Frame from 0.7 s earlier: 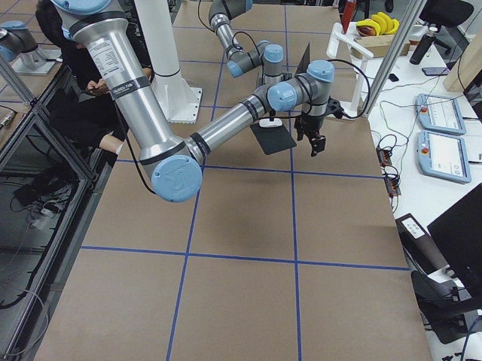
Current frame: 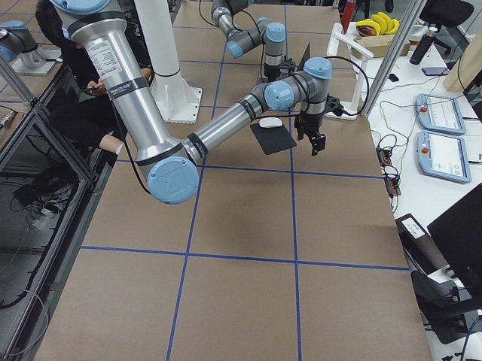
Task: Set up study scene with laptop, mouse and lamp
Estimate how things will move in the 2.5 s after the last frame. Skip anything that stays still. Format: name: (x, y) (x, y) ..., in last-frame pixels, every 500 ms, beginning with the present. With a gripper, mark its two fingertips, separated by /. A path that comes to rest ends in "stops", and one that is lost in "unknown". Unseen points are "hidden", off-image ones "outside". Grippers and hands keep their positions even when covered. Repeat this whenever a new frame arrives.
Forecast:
robot's left gripper: (271, 93)/(269, 103) (279, 54)/(274, 63) (292, 21)/(286, 29) outside/(289, 6) outside/(276, 4) outside/(271, 4)
robot's right gripper: (300, 141)/(314, 155) (301, 144)/(315, 159) (296, 167)/(309, 183) (287, 195)/(294, 218) (273, 216)/(275, 241) (272, 218)/(274, 244)

